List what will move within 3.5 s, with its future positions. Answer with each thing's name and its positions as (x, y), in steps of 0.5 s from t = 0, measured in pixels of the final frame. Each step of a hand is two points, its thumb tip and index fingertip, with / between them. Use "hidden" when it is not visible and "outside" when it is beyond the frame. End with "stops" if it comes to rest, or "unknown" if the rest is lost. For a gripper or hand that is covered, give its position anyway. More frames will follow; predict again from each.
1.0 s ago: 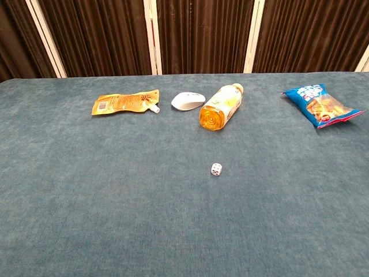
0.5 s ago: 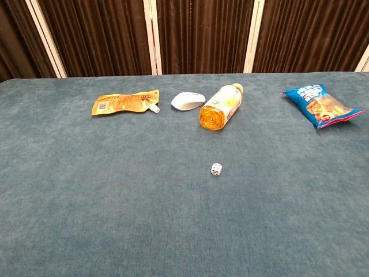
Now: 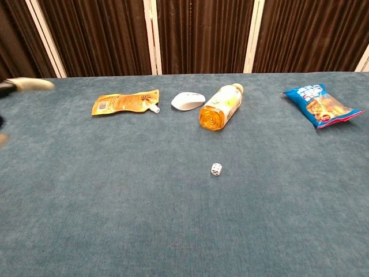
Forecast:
left robot hand: (7, 137)/(53, 86) (105, 152)/(148, 119) (177, 182)/(216, 155) (183, 189)/(216, 164) (180, 197)/(214, 170) (168, 205)/(207, 176) (98, 179)/(142, 130) (9, 171)/(54, 95)

